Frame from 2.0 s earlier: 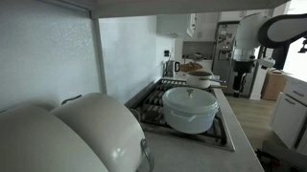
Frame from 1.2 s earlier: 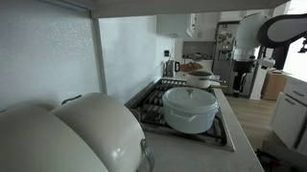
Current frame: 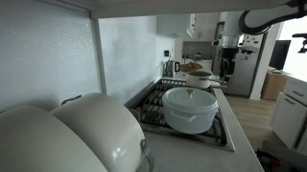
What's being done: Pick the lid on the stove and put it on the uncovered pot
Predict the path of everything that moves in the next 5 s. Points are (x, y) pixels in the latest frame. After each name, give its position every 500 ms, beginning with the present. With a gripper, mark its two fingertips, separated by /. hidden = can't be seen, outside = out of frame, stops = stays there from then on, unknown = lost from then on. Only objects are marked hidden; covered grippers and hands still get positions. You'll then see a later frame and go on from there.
gripper: (221, 77)/(226, 81) (204, 75)/(213, 79) (192, 72)/(201, 75) (190, 73)/(199, 76) (189, 78)/(200, 80) (188, 81)/(199, 81) (186, 85)/(198, 84) (181, 86)/(193, 87) (177, 85)/(189, 87) (177, 87)/(189, 89) (178, 87)/(188, 89)

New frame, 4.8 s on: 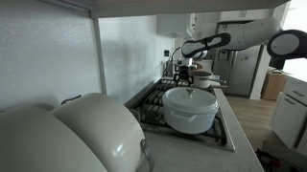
cream saucepan lid: hidden hidden hidden hidden (172, 84) (173, 78) (176, 71) (180, 67) (188, 63) (195, 62) (200, 62)
gripper: (177, 87)/(188, 89) (179, 89)/(186, 90) (181, 90)/(184, 91) (181, 90)/(184, 90) (174, 85)/(177, 85) (171, 76)/(174, 77) (173, 67)/(176, 68) (179, 64)/(181, 65) (187, 60)/(188, 61) (194, 59)/(195, 60) (201, 59)/(202, 60)

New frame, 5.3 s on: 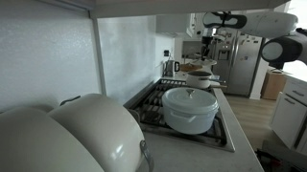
cream saucepan lid: (203, 62) (202, 66) (200, 70) (200, 72) stops
gripper: (202, 60)/(203, 61) (201, 64)/(202, 64) (200, 67)/(200, 68) (200, 70)/(200, 71) stops

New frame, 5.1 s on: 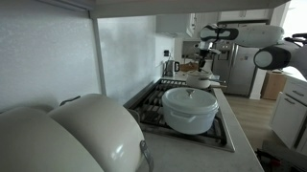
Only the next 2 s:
gripper: (199, 71)/(200, 72) (199, 68)/(200, 70) (199, 65)/(201, 67) (201, 57)/(205, 59) (202, 55)/(206, 57)

